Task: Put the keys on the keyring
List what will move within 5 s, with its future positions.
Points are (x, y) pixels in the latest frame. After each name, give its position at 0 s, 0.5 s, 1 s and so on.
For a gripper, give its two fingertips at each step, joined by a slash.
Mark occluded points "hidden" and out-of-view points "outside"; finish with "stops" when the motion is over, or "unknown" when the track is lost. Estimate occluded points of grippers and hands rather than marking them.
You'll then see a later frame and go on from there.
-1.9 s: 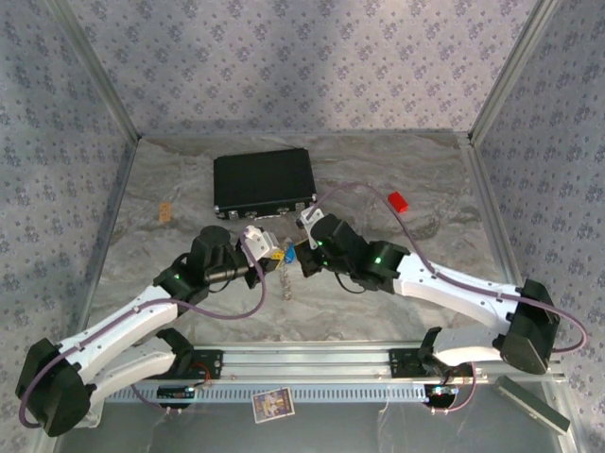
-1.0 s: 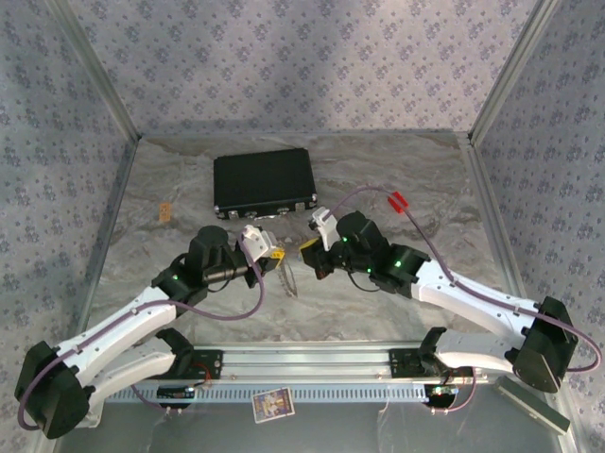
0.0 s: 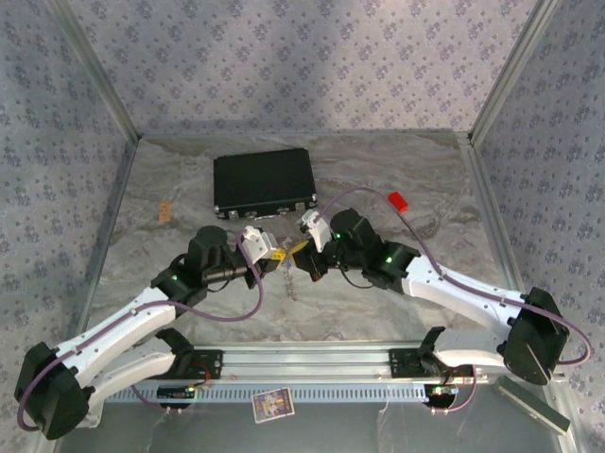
large metal keyring with small rings: (289, 270) (289, 269) (289, 270) (290, 273) (296, 277) (300, 283) (299, 284) (294, 284) (293, 283) (300, 281) (307, 282)
blue-headed key: (288, 262) (289, 262) (289, 261) (290, 263) (295, 268) (300, 272) stops
robot's left gripper: (284, 254)/(284, 254) (285, 255)/(285, 255) (284, 254)/(284, 254) (287, 252)/(287, 252) (295, 264)/(295, 264) (296, 266)/(296, 266) (297, 267)/(297, 267) (297, 266)/(297, 266) stops
robot's right gripper: (291, 255)/(291, 255) (291, 252)/(291, 252) (291, 252)/(292, 252) (302, 251)/(313, 242) (309, 264)/(313, 252) (305, 271)/(307, 261) (304, 269)/(304, 265) (302, 270)/(302, 269) (305, 271)/(307, 257) stops

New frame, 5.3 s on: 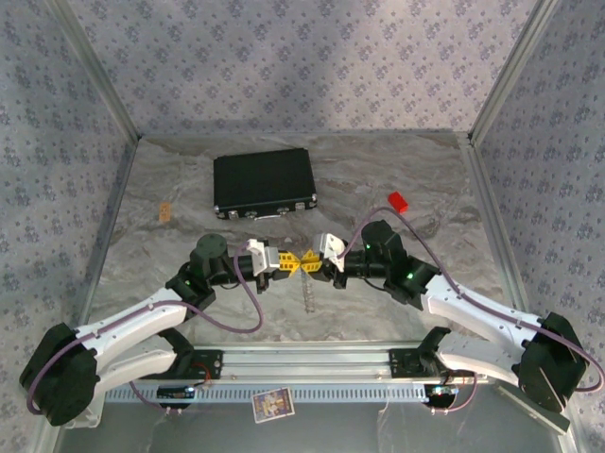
large metal keyring with small rings: (306, 284) (300, 284) (293, 283) (295, 283) (298, 284) (294, 285) (301, 284) (303, 284) (303, 284) (302, 284) (298, 286)

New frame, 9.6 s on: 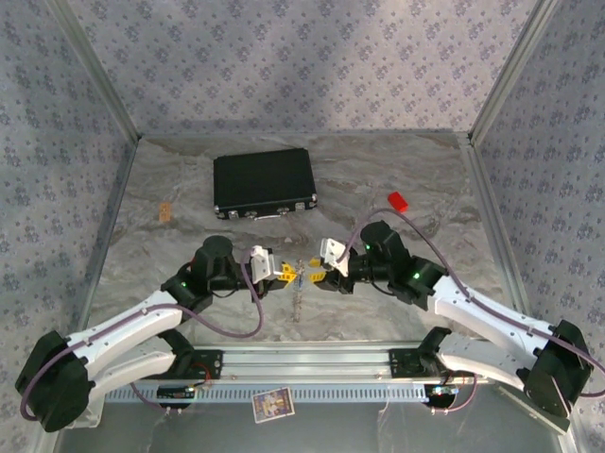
robot's right gripper: (309, 276)/(310, 266) (303, 274)/(304, 264) (302, 271)/(302, 271) (304, 269)/(304, 269) (299, 273)/(299, 272) (306, 274)/(307, 265) (305, 276)/(306, 268) stops

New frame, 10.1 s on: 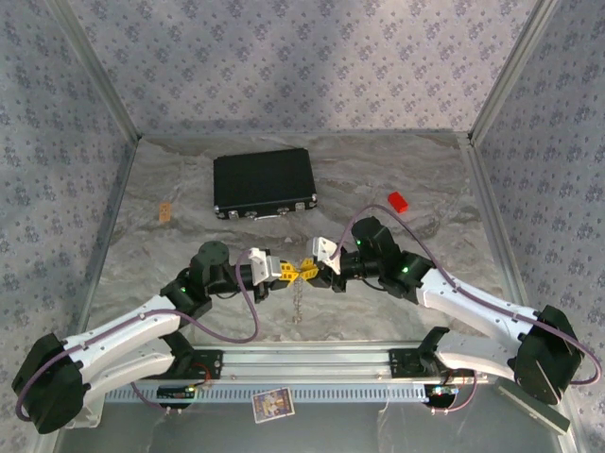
robot's right gripper: (301, 275)/(301, 270) (303, 273)/(303, 273) (300, 276)/(300, 276) (300, 277)/(300, 271) (306, 277)/(307, 268) (303, 275)/(304, 268) (304, 273)/(304, 273) (303, 274)/(303, 270) (304, 276)/(304, 268) (305, 288)/(307, 275) (300, 276)/(302, 268)

